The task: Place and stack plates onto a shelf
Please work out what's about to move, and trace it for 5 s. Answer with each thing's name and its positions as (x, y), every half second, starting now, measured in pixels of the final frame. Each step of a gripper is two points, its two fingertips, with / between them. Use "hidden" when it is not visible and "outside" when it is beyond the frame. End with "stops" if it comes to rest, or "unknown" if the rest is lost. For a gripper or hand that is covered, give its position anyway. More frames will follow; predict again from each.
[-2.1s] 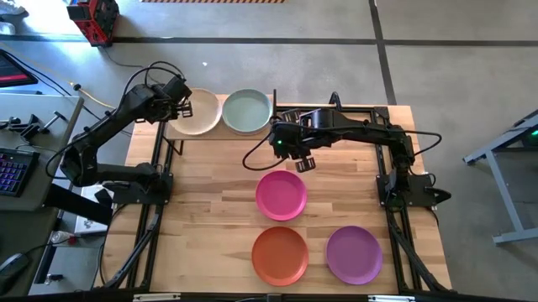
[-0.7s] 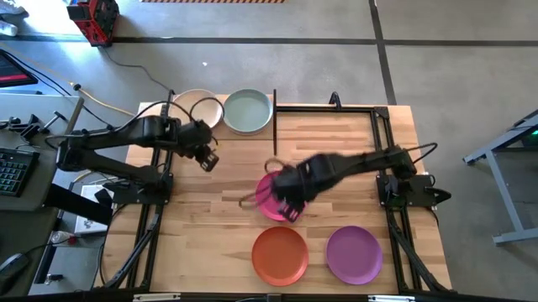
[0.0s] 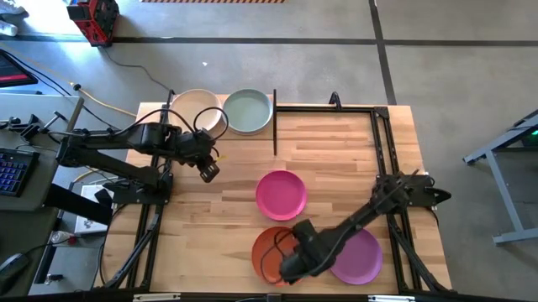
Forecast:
purple plate: (354, 255) (354, 255) (354, 255) (354, 255) (354, 255) (355, 257) (340, 242) (314, 194) (289, 174) (268, 177) (257, 175)
robot's left gripper: (212, 159)/(214, 162) (212, 159)/(214, 162) (212, 159)/(214, 161) (212, 158)/(214, 161) (212, 158)/(214, 161) (212, 158)/(214, 161) (213, 158)/(215, 161) (215, 162)/(218, 166) (215, 162)/(221, 165) (225, 157)/(230, 159) (225, 158)/(231, 159)
robot's right gripper: (305, 251)/(314, 247) (316, 266)/(325, 263) (321, 271)/(329, 268) (331, 273)/(339, 269) (334, 270)/(336, 269) (334, 270)/(334, 270) (322, 256)/(322, 256) (302, 219)/(302, 219) (297, 191)/(297, 191) (285, 196)/(285, 196) (282, 190)/(282, 190)

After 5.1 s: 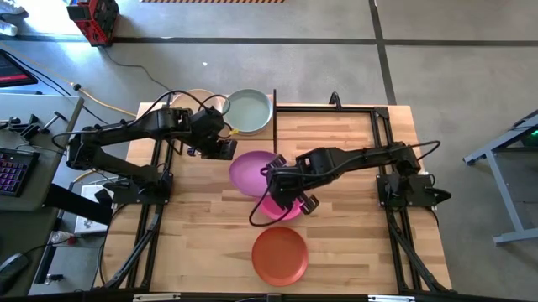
purple plate: (256, 174) (252, 164) (251, 163) (254, 158) (236, 140) (216, 121) (198, 104) (196, 107) stops
robot's left gripper: (225, 158)/(231, 159) (225, 158)/(231, 159) (227, 159)/(231, 159) (229, 155)/(230, 155) (225, 150)/(225, 150) (200, 125)/(200, 125) (168, 110)/(168, 110) (169, 112)/(169, 112) (168, 112)/(169, 111) (168, 114)/(171, 113) (169, 122)/(173, 121)
robot's right gripper: (281, 189)/(281, 189) (278, 178)/(278, 178) (277, 178)/(277, 178) (276, 174)/(276, 174) (278, 169)/(275, 164) (285, 168)/(282, 161) stops

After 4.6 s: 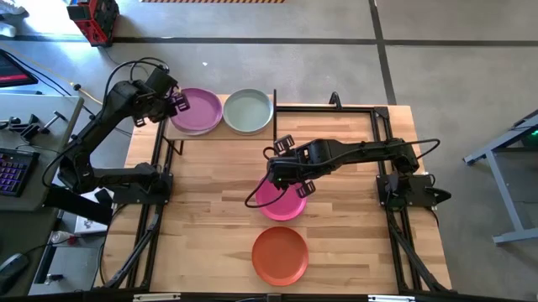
robot's left gripper: (169, 115)/(173, 114) (169, 122)/(173, 121) (184, 133)/(187, 133) (203, 148)/(205, 150) (216, 161)/(217, 164) (237, 169)/(239, 171) (243, 173)/(245, 176) (247, 182)/(249, 184) (253, 182)/(256, 184) (253, 186)/(256, 188) (255, 188)/(258, 190)
robot's right gripper: (286, 169)/(283, 162) (286, 169)/(283, 162) (291, 191)/(291, 184) (295, 215)/(296, 209) (297, 234)/(300, 228) (299, 230)/(303, 223) (308, 217)/(312, 210) stops

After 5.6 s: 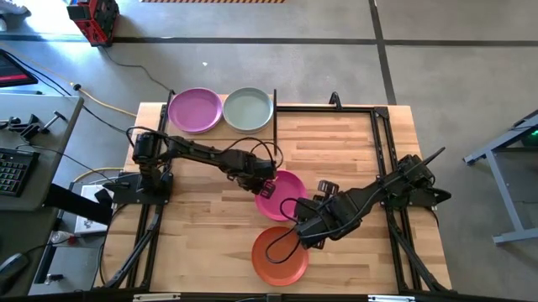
pink plate: (281, 195) (280, 200) (278, 199) (271, 175) (253, 148) (229, 127) (205, 106) (195, 100) (194, 104) (195, 107) (195, 109)
robot's left gripper: (254, 189)/(257, 190) (256, 192)/(258, 194) (257, 191)/(257, 191) (250, 164)/(251, 164) (219, 117)/(219, 117) (183, 93)/(183, 93) (177, 100)/(177, 100) (166, 105)/(166, 105) (168, 105)/(169, 105) (167, 105)/(170, 105) (164, 113)/(169, 112)
robot's right gripper: (310, 216)/(312, 209) (310, 216)/(312, 209) (309, 215)/(311, 207) (307, 210)/(310, 202) (305, 205)/(308, 197) (304, 199)/(307, 192) (303, 195)/(305, 188) stops

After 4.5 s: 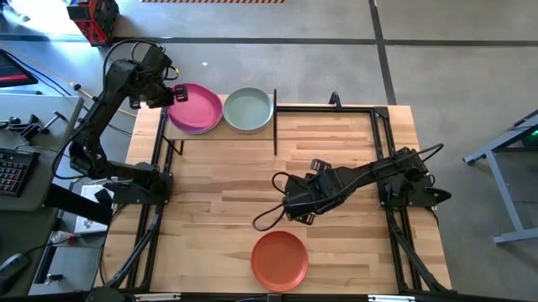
orange plate: (279, 261) (279, 261) (279, 261) (279, 261) (279, 261) (279, 261) (280, 259) (288, 257) (285, 239) (276, 212) (277, 188)
robot's left gripper: (167, 105)/(170, 105) (164, 113)/(169, 112) (179, 120)/(183, 121) (193, 135)/(196, 137) (199, 147)/(202, 149) (215, 151)/(217, 153) (220, 159)/(223, 162) (224, 163)/(227, 167) (225, 162)/(228, 165) (226, 159)/(229, 162) (233, 154)/(235, 157)
robot's right gripper: (302, 193)/(305, 186) (302, 193)/(305, 186) (297, 211)/(299, 204) (290, 233)/(291, 226) (293, 239)/(294, 233) (293, 237)/(295, 231) (295, 240)/(296, 234) (298, 232)/(298, 232) (293, 215)/(293, 215) (284, 189)/(284, 189) (288, 166)/(288, 166)

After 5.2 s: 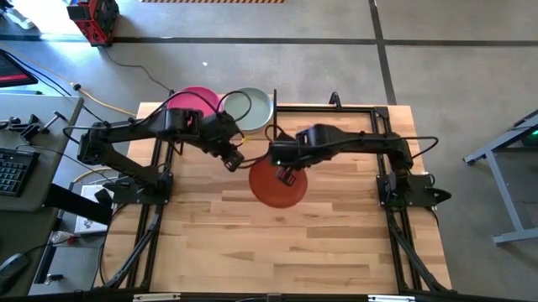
orange plate: (278, 180) (275, 163) (274, 162) (271, 160) (268, 160) (267, 162) (262, 160) (250, 145) (233, 115) (214, 99) (199, 98)
robot's left gripper: (236, 153)/(238, 155) (242, 149)/(245, 152) (243, 146)/(246, 148) (243, 146)/(246, 148) (245, 146)/(246, 147) (245, 145)/(245, 146) (244, 145)/(244, 145) (230, 135)/(230, 135) (208, 110)/(209, 111) (187, 96)/(187, 96) (176, 102)/(176, 102)
robot's right gripper: (291, 157)/(291, 157) (289, 140)/(289, 140) (289, 140)/(289, 140) (286, 137)/(286, 137) (286, 137)/(286, 137) (285, 139)/(285, 139) (283, 142)/(287, 137) (289, 135)/(294, 128) stops

